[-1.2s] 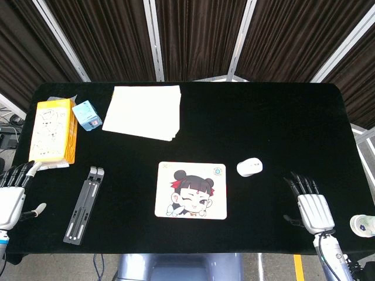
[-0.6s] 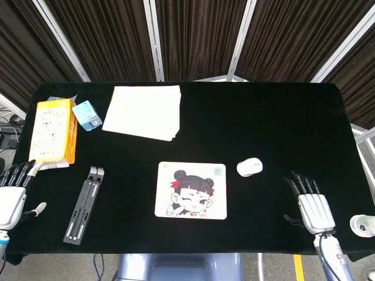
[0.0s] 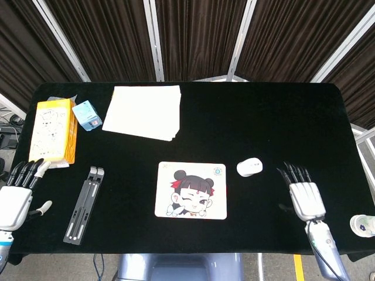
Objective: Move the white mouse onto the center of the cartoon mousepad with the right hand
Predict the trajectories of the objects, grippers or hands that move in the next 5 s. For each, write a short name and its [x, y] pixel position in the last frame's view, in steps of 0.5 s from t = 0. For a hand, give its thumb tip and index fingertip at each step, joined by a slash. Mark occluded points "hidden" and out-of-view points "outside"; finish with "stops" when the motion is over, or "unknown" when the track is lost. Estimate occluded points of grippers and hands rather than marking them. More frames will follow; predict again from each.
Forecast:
white computer mouse: [250, 167] [250, 167] [250, 167] [250, 167] [247, 166] [232, 169] [208, 175] [196, 183] [191, 194] [191, 190] [192, 189]
right robot hand: [279, 205]/[277, 169] [263, 187]/[260, 159] [256, 180]/[253, 155] [254, 178]/[251, 155] [249, 177]/[246, 155] [236, 178]/[230, 158] [215, 183]/[202, 164] [203, 190]/[186, 174] [199, 200]/[179, 188] [200, 200]/[179, 186] [200, 196]/[179, 180]

